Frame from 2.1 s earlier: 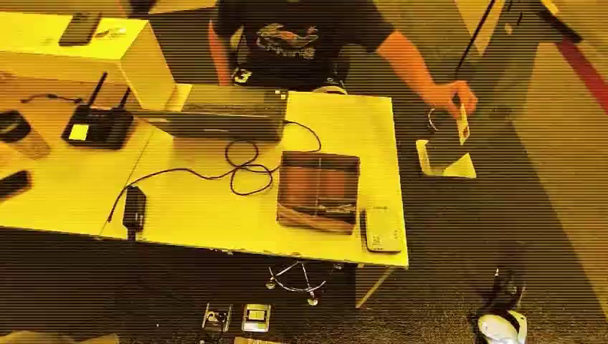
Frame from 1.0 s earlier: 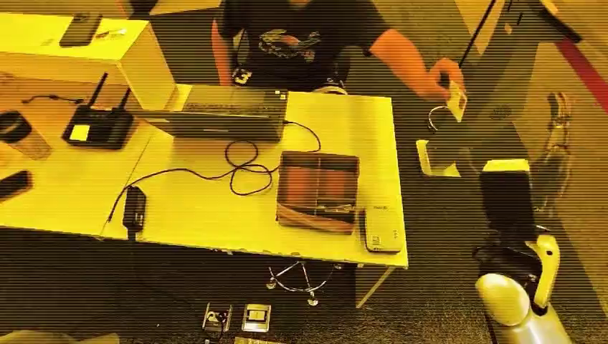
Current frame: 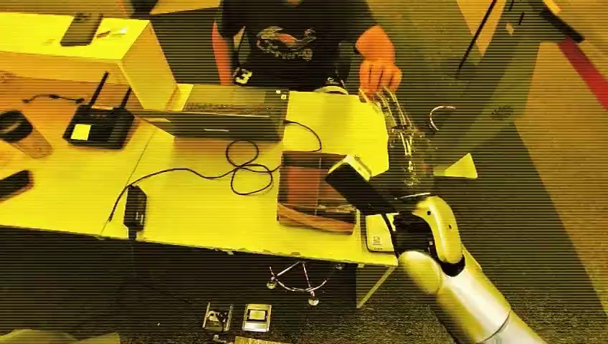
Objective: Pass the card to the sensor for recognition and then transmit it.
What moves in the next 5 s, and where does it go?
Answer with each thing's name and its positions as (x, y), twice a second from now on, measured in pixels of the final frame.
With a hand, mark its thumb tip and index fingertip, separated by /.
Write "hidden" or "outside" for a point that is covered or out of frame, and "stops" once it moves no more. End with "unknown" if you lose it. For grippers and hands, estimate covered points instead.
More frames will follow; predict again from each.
white ID card: (369, 103) (361, 142) (359, 147) (369, 144) (374, 147) (381, 151) (406, 170) (408, 192) (395, 213) (389, 220) (389, 220)
robot hand: (359, 171)/(373, 93) (366, 163)/(384, 102) (369, 162)/(385, 106) (373, 148)/(389, 113) (374, 151)/(389, 129) (382, 158)/(390, 138) (402, 178)/(412, 160) (404, 199)/(416, 182) (390, 209)/(402, 197) (387, 219)/(397, 205) (386, 220)/(396, 206)
human hand on the right: (364, 91)/(372, 95) (350, 125)/(358, 134) (345, 133)/(354, 143) (356, 131)/(363, 143) (359, 140)/(367, 143) (367, 144)/(378, 146) stops

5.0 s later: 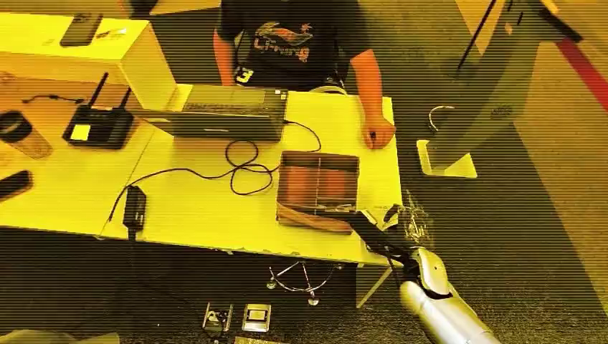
white ID card: (389, 220) (394, 213) (387, 171) (377, 119) (369, 86) (373, 118) (372, 129) (368, 136) stops
robot hand: (386, 220)/(396, 206) (389, 212)/(401, 200) (382, 174)/(393, 155) (373, 127)/(383, 101) (365, 97)/(375, 64) (366, 125)/(381, 90) (381, 131)/(400, 73) (385, 121)/(414, 51) (392, 138)/(432, 67) (383, 167)/(429, 96) (358, 187)/(391, 120)
human hand on the right: (368, 144)/(377, 148) (368, 144)/(377, 148) (360, 129)/(370, 132) (350, 110)/(362, 113) (346, 97)/(358, 103) (364, 110)/(371, 126) (370, 124)/(384, 129) (372, 125)/(386, 134) (373, 125)/(392, 139) (372, 125)/(396, 142) (373, 126)/(396, 142)

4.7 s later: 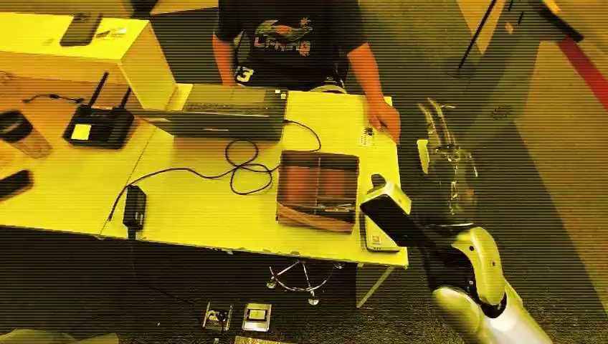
dark card: (336, 209) (336, 209) (336, 209) (336, 209) (336, 209) (336, 209) (336, 210) (336, 211) (336, 208) (348, 167) (360, 116)
robot hand: (376, 178)/(421, 105) (346, 192)/(371, 130) (322, 205)/(331, 152) (325, 209)/(333, 163) (321, 205)/(331, 170) (321, 208)/(333, 187) (324, 210)/(336, 191) (326, 212)/(339, 194) (330, 211)/(342, 194) (337, 169)/(347, 153) (350, 119)/(358, 100)
human hand on the right: (372, 125)/(396, 142) (373, 126)/(397, 142) (373, 126)/(397, 143) (373, 126)/(397, 143) (373, 126)/(397, 143) (373, 126)/(397, 143) (373, 126)/(397, 143) (373, 126)/(397, 143) (373, 126)/(397, 143) (358, 93)/(376, 108) (343, 80)/(359, 101)

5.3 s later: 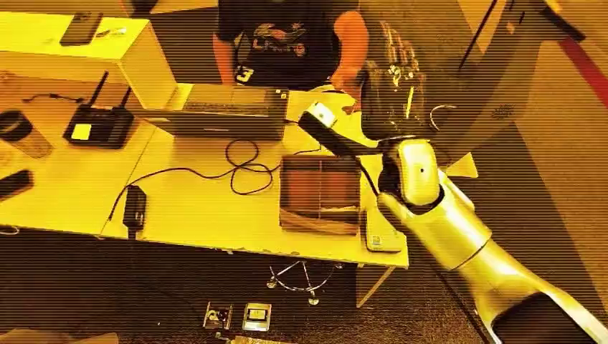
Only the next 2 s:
dark card: (367, 80) (399, 81) (399, 99) (369, 108) (338, 110)
robot hand: (361, 84)/(370, 63) (398, 87)/(409, 57) (400, 108)/(416, 75) (406, 113)/(428, 61) (410, 109)/(437, 41)
human hand on the right: (335, 83)/(350, 110) (394, 72)/(391, 93) (406, 84)/(400, 104) (377, 97)/(374, 115) (343, 105)/(345, 121)

